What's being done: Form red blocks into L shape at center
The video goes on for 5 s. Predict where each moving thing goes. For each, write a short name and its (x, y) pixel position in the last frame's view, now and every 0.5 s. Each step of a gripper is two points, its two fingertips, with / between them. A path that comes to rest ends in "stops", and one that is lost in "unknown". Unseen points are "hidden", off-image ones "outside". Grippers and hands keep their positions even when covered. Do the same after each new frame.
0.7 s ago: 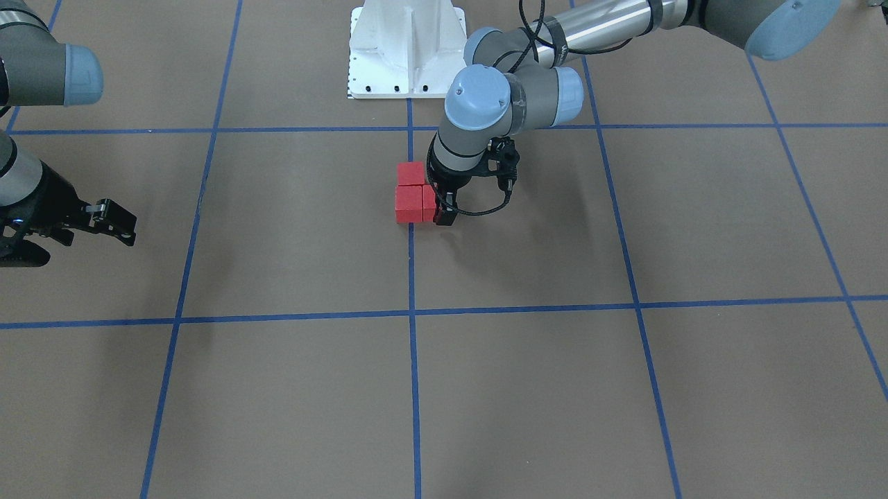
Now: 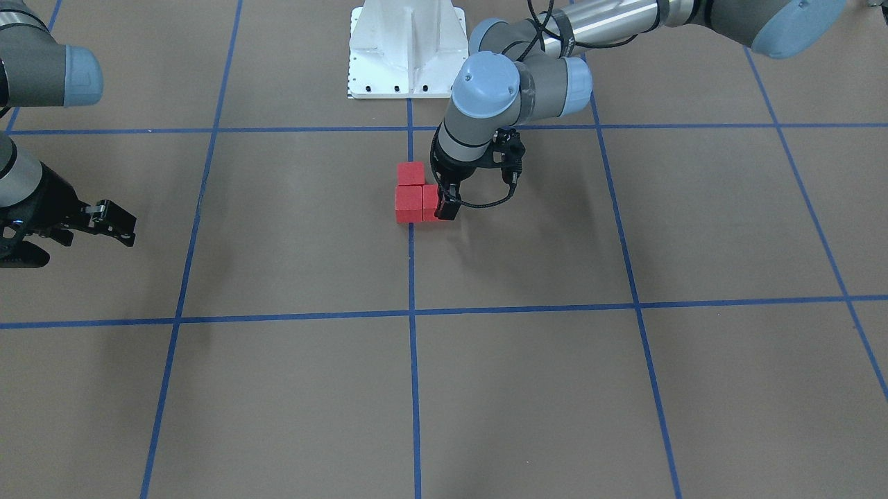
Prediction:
robot's left gripper: (441, 174)/(440, 215) (504, 131)/(495, 169) (636, 131)/(610, 159) (809, 160)/(767, 173) outside/(880, 182) outside stops
robot's right gripper: (131, 242)/(73, 242) (130, 242)/(73, 241) (122, 241)/(64, 241) (32, 246)/outside outside outside outside outside outside outside outside

